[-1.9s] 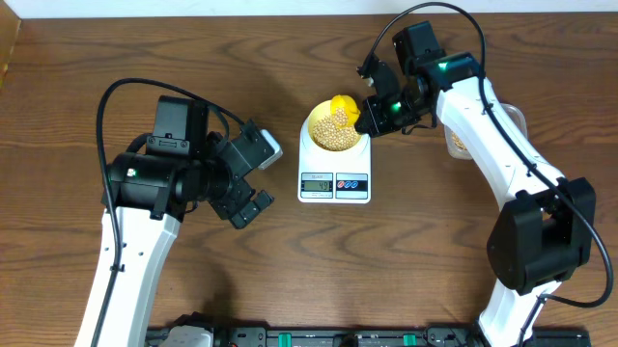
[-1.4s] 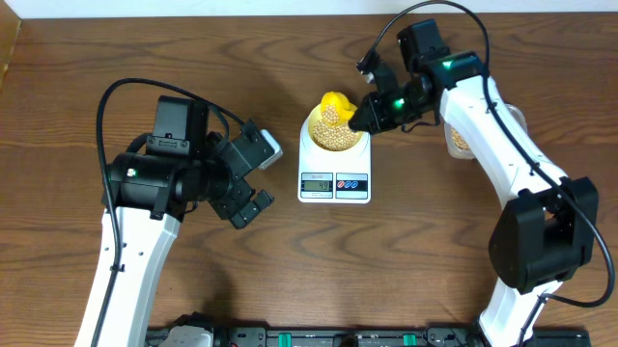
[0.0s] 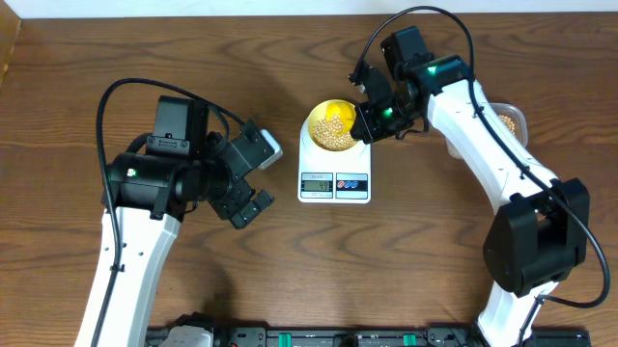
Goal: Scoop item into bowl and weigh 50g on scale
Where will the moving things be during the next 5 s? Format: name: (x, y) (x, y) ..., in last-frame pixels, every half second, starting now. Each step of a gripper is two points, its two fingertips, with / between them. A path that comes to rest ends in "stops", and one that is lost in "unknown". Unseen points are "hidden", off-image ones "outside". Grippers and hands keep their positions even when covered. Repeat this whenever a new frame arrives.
yellow measuring scoop: (350, 119) (349, 118) (348, 117) (348, 116) (348, 115) (363, 106) (417, 93) (484, 102) (515, 113) stops
robot's right gripper: (354, 134)/(354, 134) (356, 134)/(356, 134) (352, 131)/(352, 131) (353, 125)/(353, 125) (357, 128)/(357, 128) (359, 118)/(359, 118) (423, 107)/(423, 107) (494, 121)/(494, 121) (517, 133)/(517, 133) (517, 130)/(517, 130) (506, 126)/(506, 126)

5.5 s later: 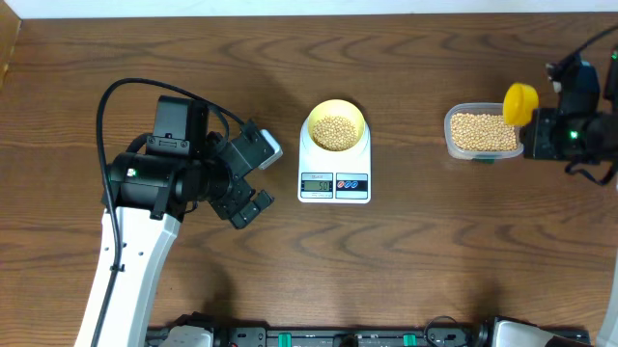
yellow measuring scoop: (527, 112) (464, 153) (431, 186) (426, 201) (429, 204) stops
robot's right gripper: (521, 135)/(521, 135) (453, 170)/(453, 170) (430, 204)/(430, 204) (425, 219)/(426, 219) (424, 220)/(439, 228) (432, 204)/(466, 215) (457, 158)/(498, 168) (464, 127)/(510, 131) (473, 131)/(519, 138) (465, 157)/(509, 169) (477, 191)/(535, 185)

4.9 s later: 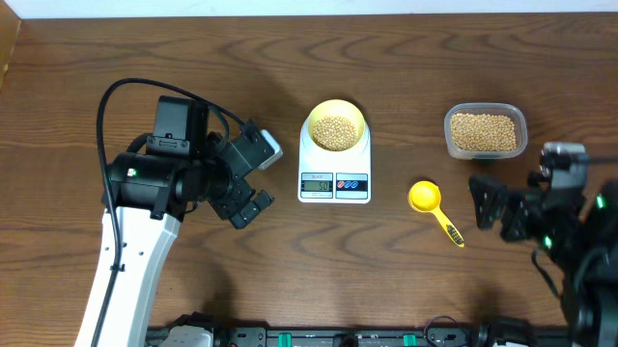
robot's right gripper: (472, 179)/(526, 176) (480, 219)/(545, 208) (470, 213)/(531, 200) (460, 199)/(516, 186) (449, 194)/(501, 177) (443, 194)/(494, 177) (445, 197)/(494, 184) (451, 200)/(503, 189) (459, 194)/(512, 191) stops

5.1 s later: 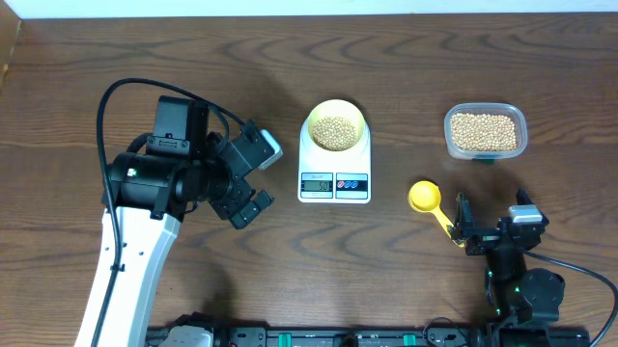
robot's left gripper: (239, 159)/(269, 200) (239, 159)/(269, 201) (239, 159)/(269, 201) (227, 184)/(265, 222) (194, 251)/(245, 288) (175, 313)/outside (160, 338)/outside (155, 328)/outside (161, 229)/(223, 240) (181, 204)/(234, 208) (187, 207)/(236, 209)

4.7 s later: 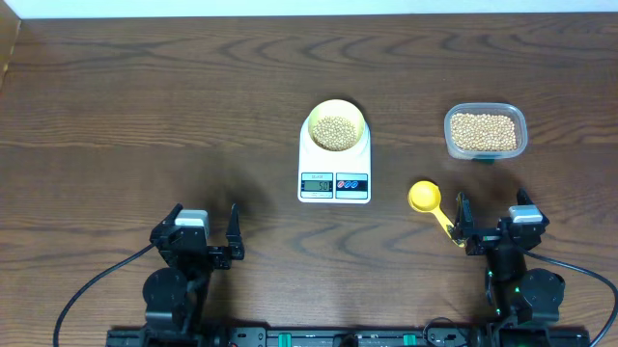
robot's left gripper: (183, 205)/(234, 208) (187, 207)/(236, 208) (185, 198)/(235, 198) (185, 196)/(235, 196) (185, 196)/(235, 197) (185, 196)/(235, 196) (180, 196)/(230, 195) (174, 197)/(224, 194) stops

